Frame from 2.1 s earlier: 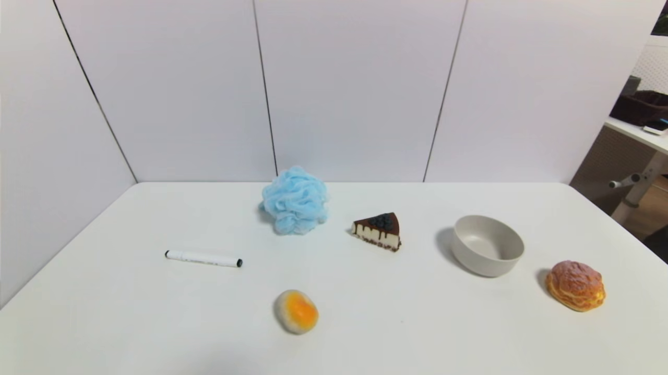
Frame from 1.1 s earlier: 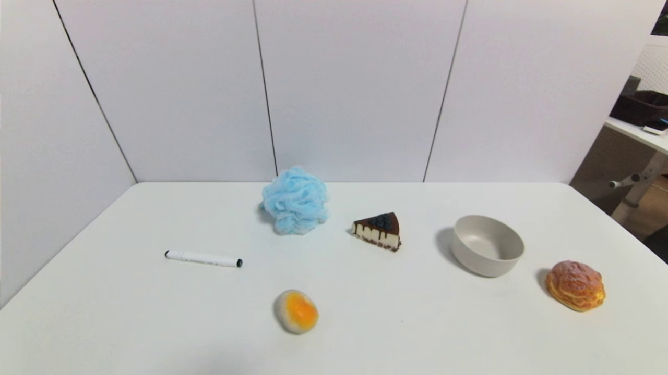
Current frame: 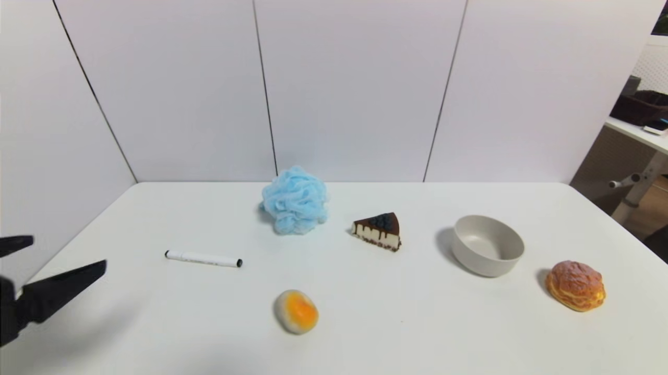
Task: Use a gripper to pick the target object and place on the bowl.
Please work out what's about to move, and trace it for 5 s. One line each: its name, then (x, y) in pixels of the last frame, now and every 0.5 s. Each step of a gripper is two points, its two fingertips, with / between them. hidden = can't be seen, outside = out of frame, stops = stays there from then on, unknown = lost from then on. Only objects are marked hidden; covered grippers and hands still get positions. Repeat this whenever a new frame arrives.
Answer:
light blue bath pouf: (295, 201) (295, 201) (295, 201) (296, 201) (297, 202) (299, 201) (306, 197) (347, 157) (416, 162) (491, 180) (514, 193)
robot's left gripper: (27, 233)/(94, 255) (191, 163)/(236, 182) (274, 158)/(311, 172) (290, 179)/(323, 192) (294, 189)/(319, 200) (299, 188)/(312, 193) (307, 180)/(316, 185) (343, 136)/(353, 140) (422, 120)/(435, 125) (487, 148)/(502, 155) (513, 165)/(528, 172)

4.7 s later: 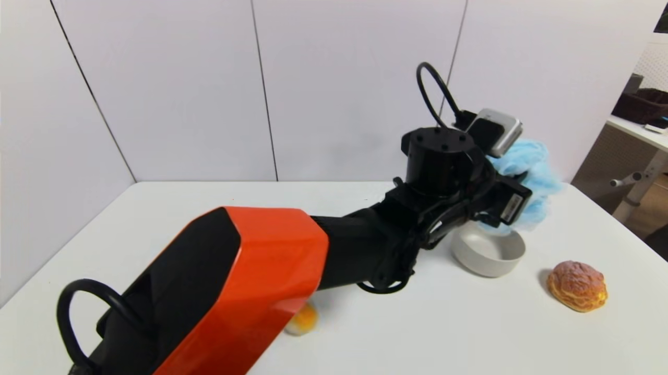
light blue bath pouf: (516, 185) (512, 197) (509, 209) (506, 217) (502, 220) (499, 222) (494, 223) stops
robot's left gripper: (504, 155)/(519, 162) (512, 173)/(527, 180) (505, 188)/(519, 195) (505, 188)/(519, 196) (504, 183)/(518, 191) (491, 175)/(532, 196) (481, 157)/(534, 184) (430, 107)/(493, 135) (258, 111)/(317, 141) (86, 164)/(148, 188) outside/(52, 246)

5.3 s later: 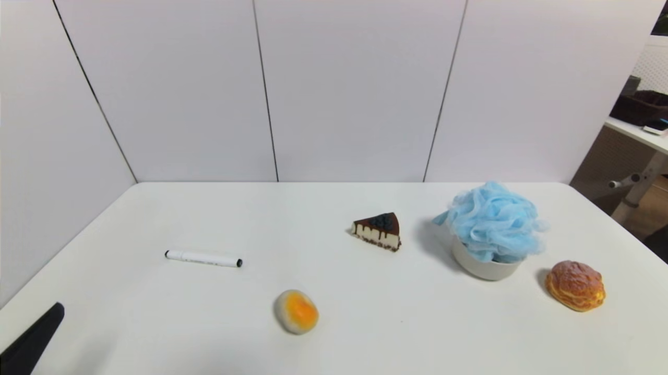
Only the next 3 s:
robot's left gripper: outside/(37, 303) outside/(50, 363) outside outside stops

